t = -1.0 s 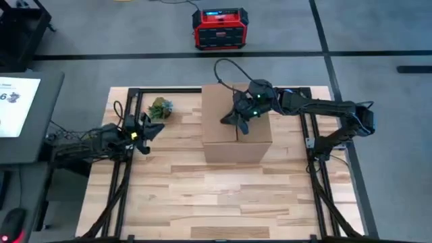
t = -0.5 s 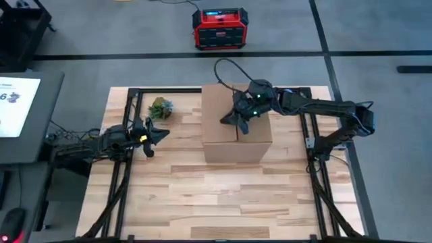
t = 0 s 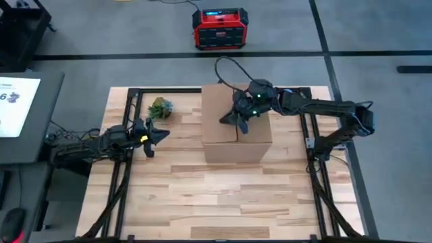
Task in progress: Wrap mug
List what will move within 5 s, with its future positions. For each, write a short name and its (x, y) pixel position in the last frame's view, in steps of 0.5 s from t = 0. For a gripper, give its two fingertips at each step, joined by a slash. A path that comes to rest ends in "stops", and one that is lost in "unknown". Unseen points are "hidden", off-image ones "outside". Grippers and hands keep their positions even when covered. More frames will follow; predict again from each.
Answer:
brown cardboard box: (236, 124) (238, 123) (227, 119) (226, 118) (218, 116) (217, 112) (219, 112) (222, 107) (225, 103) (227, 100) (227, 99)
right gripper: (220, 122)/(219, 121) (229, 126)/(228, 124) (218, 124)/(217, 122) (216, 124)/(216, 122) (208, 119)/(208, 117) (209, 111)/(208, 109) (213, 116)/(213, 114) (222, 110)/(221, 108) (229, 106)/(228, 104) (243, 114)/(243, 112) (267, 137)/(266, 135)

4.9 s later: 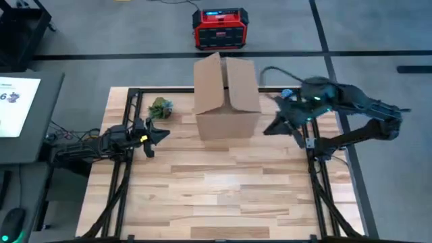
left gripper: (170, 131)/(169, 133) (170, 131)/(169, 133) (170, 131)/(169, 133) (170, 131)/(169, 133) (170, 131)/(169, 133) (170, 131)/(169, 133) (170, 131)/(169, 133) (170, 131)/(169, 133) (170, 133)/(169, 135) (170, 136)/(169, 138) (170, 141)/(169, 143)
right gripper: (264, 134)/(263, 132) (279, 145)/(279, 143) (280, 145)/(279, 143) (274, 141)/(274, 139) stops

